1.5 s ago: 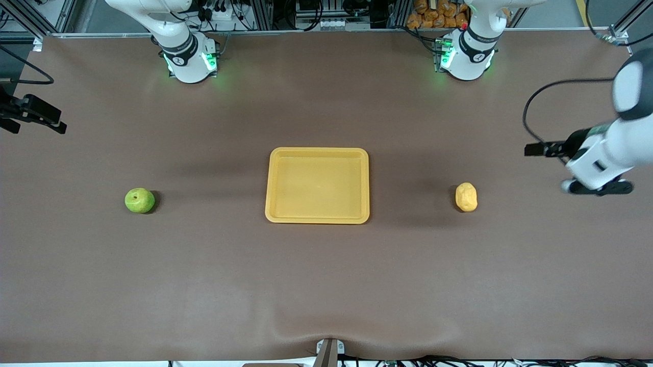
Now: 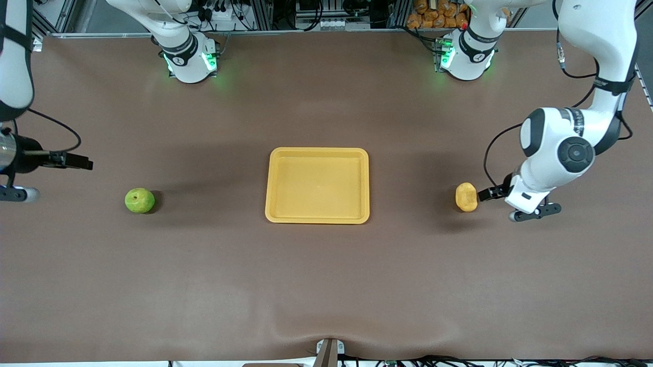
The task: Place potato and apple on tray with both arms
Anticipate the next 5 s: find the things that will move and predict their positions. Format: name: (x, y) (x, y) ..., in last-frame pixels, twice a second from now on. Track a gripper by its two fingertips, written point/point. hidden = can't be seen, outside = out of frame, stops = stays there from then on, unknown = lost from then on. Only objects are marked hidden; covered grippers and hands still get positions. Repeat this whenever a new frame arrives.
green apple: (140, 200) (140, 200) (140, 200) (140, 200) (140, 200) (140, 200) (140, 200) (139, 200) (145, 200) (178, 195) (223, 187)
yellow potato: (466, 197) (466, 197) (465, 197) (448, 189) (418, 177) (368, 163) hidden hidden hidden hidden (356, 191)
robot's left gripper: (485, 200)/(512, 194) (461, 203)/(486, 195) (456, 202)/(477, 195) (459, 204)/(474, 199) (415, 181)/(433, 177) (363, 171)/(381, 167) (346, 187)/(362, 182) (347, 191)/(362, 186) (341, 194)/(366, 185) (368, 205)/(396, 192) (435, 213)/(467, 200)
robot's right gripper: (56, 164)/(91, 166) (74, 180)/(106, 182) (93, 196)/(122, 198) (97, 203)/(125, 204) (109, 203)/(135, 204) (115, 202)/(141, 202) (122, 200)/(147, 201) (128, 201)/(150, 200) (132, 200)/(153, 199) (163, 195)/(187, 198) (215, 184)/(240, 190)

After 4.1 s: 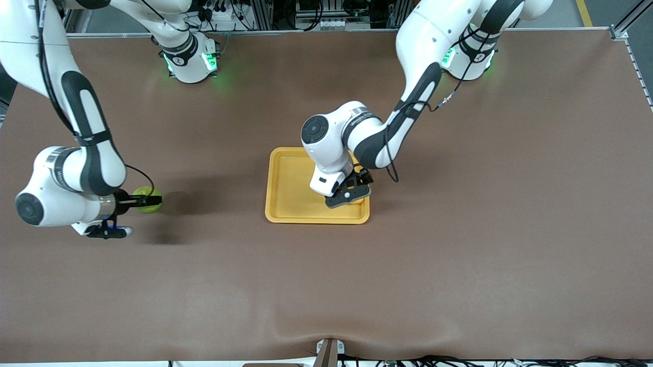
green apple: (147, 200) (192, 193) (235, 186) (258, 186) (280, 186) stops
robot's left gripper: (341, 197)/(366, 188) (384, 207)/(414, 194) (454, 214)/(486, 200) (488, 201)/(523, 188) (513, 184)/(550, 173) (542, 158)/(582, 153) (547, 132)/(591, 135) (546, 124)/(590, 129) (543, 125)/(587, 127) (537, 122)/(580, 125) (545, 123)/(588, 125)
robot's right gripper: (137, 199)/(159, 199) (182, 192)/(206, 195) (225, 182)/(250, 188) (262, 181)/(286, 186) (274, 181)/(296, 186) (274, 183)/(296, 188) (273, 184)/(297, 191) (265, 187)/(292, 194) (214, 192)/(243, 203) (133, 189)/(159, 208) (61, 170)/(96, 180)

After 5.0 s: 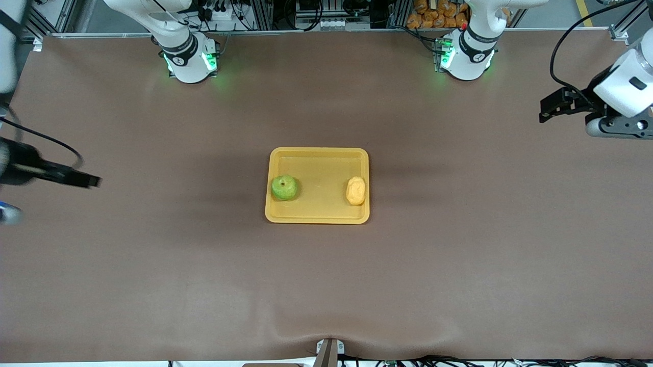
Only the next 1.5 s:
robot's right gripper: (63, 170)/(98, 181) (12, 138)/(54, 143) (32, 113)/(74, 117) (16, 112)/(59, 116)

